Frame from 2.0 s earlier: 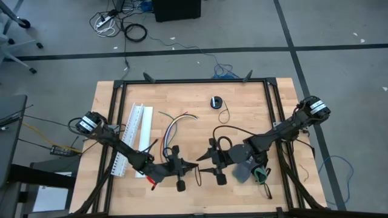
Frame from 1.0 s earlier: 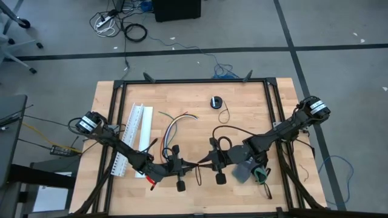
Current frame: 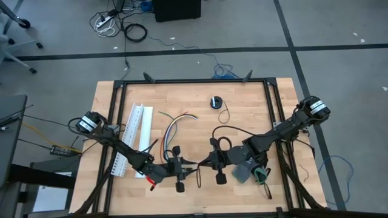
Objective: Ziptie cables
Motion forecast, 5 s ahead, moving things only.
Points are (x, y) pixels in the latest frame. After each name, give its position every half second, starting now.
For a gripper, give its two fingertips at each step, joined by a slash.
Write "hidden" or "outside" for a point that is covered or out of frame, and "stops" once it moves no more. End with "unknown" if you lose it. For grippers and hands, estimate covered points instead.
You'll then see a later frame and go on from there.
black zip tie loop: (199, 176) (199, 175) (198, 175) (197, 176) (198, 175) (199, 173) (199, 172) (199, 170) (189, 169) (177, 168) (173, 168)
robot's left gripper: (197, 164)/(198, 169) (195, 157)/(196, 163) (199, 161)/(200, 166) (199, 160)/(200, 165) (200, 162)/(200, 163) (200, 162)/(200, 163) (199, 162)/(199, 162) (199, 159)/(199, 159) (194, 151)/(194, 151) (179, 158)/(179, 158) (174, 158)/(174, 158)
robot's right gripper: (199, 165)/(199, 165) (199, 163)/(199, 163) (199, 164)/(199, 164) (198, 164)/(198, 164) (197, 163)/(197, 163) (197, 163)/(197, 162) (196, 162)/(196, 162) (196, 161)/(195, 159) (198, 161)/(198, 151) (199, 168)/(199, 158) (189, 171)/(189, 163)

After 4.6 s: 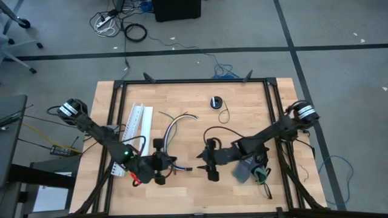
multicolored wire bundle: (173, 137) (179, 134) (184, 132) (190, 130) (198, 130) (198, 131) (198, 131) (198, 131) (198, 131) (212, 130) (229, 122)
robot's right gripper: (196, 167)/(196, 158) (188, 174)/(187, 166) (190, 167)/(190, 166) (228, 141)/(228, 140) (232, 135)/(235, 130) (217, 131)/(226, 127) (218, 134)/(226, 133) (224, 136)/(230, 137) (227, 136)/(229, 137) (246, 123)/(246, 123) (244, 108)/(244, 108)

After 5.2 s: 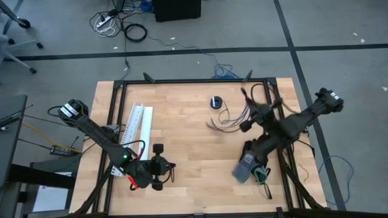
black zip tie loop: (173, 174) (176, 171) (179, 168) (182, 164) (184, 159) (187, 156) (191, 158) (194, 160) stops
multicolored wire bundle: (236, 117) (229, 105) (222, 93) (218, 98) (216, 114) (214, 126) (212, 131) (211, 135) stops
thin olive zip tie loop: (224, 114) (226, 115) (227, 115) (228, 116) (228, 119) stops
robot's left gripper: (176, 165)/(176, 165) (178, 164)/(178, 164) (181, 159)/(181, 159) (184, 147)/(184, 148) (187, 148)/(187, 148) (189, 146)/(189, 146) (192, 150)/(192, 150) (195, 150)/(195, 150) (198, 152)/(198, 152) stops
robot's right gripper: (248, 97)/(248, 97) (260, 57)/(260, 57) (230, 44)/(230, 44) (214, 72)/(214, 72) (217, 123)/(217, 123) (206, 155)/(206, 155) (196, 156)/(196, 156) (198, 161)/(198, 161) (201, 162)/(200, 162) (199, 162)/(199, 161) (203, 166)/(202, 159)

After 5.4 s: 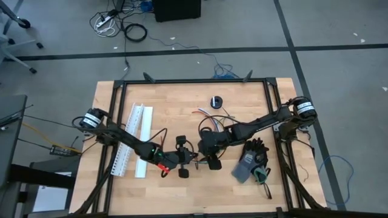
robot's left gripper: (199, 155)/(199, 155) (199, 156)/(199, 156) (200, 156)/(200, 156) (200, 156)/(200, 156) (197, 156)/(197, 161) (190, 158)/(190, 163) (190, 156)/(189, 163) (191, 157)/(190, 164) (190, 160)/(190, 161) (190, 161)/(190, 162) (188, 158)/(187, 159)

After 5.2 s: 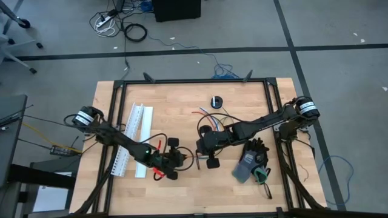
black zip tie loop: (198, 161) (196, 155) (197, 145) (194, 137) (190, 143) (196, 139) (205, 138) (212, 135) (213, 130) (209, 129) (194, 140)
multicolored wire bundle: (210, 136) (203, 134) (192, 133) (183, 133) (181, 134) (181, 134) (179, 135) (178, 135) (180, 134) (181, 136) (183, 143)
thin olive zip tie loop: (228, 121) (227, 121) hidden hidden hidden (215, 125) (214, 125) (214, 125) (214, 125) (214, 125) hidden
robot's left gripper: (186, 156)/(186, 157) (177, 149)/(177, 150) (162, 141)/(162, 142) (154, 137)/(155, 138) (153, 137)/(154, 138) (152, 138)/(153, 139) (150, 137)/(150, 138) (151, 136)/(152, 137) (152, 135)/(152, 136) (154, 148)/(154, 149) (144, 149)/(144, 150)
robot's right gripper: (196, 152)/(196, 152) (196, 146)/(196, 146) (199, 139)/(199, 139) (206, 134)/(206, 134) (193, 142)/(193, 142) (206, 142)/(206, 142) (214, 146)/(214, 146) (223, 132)/(223, 132) (223, 114)/(223, 114) (207, 131)/(207, 130) (192, 132)/(192, 132)

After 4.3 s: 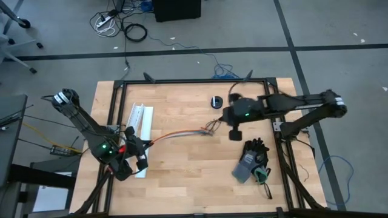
black zip tie loop: (213, 126) (199, 136) (190, 144) stops
multicolored wire bundle: (181, 134) (183, 141) (183, 147) stops
robot's left gripper: (153, 143)/(154, 143) (145, 148)/(146, 149) (143, 148)/(145, 151) (155, 143)/(158, 150) (179, 135)/(182, 143) (188, 137)/(189, 144) (193, 135)/(194, 143) (193, 136)/(194, 141) stops
robot's right gripper: (217, 122)/(217, 122) (194, 133)/(194, 133) (192, 135)/(192, 135) stops

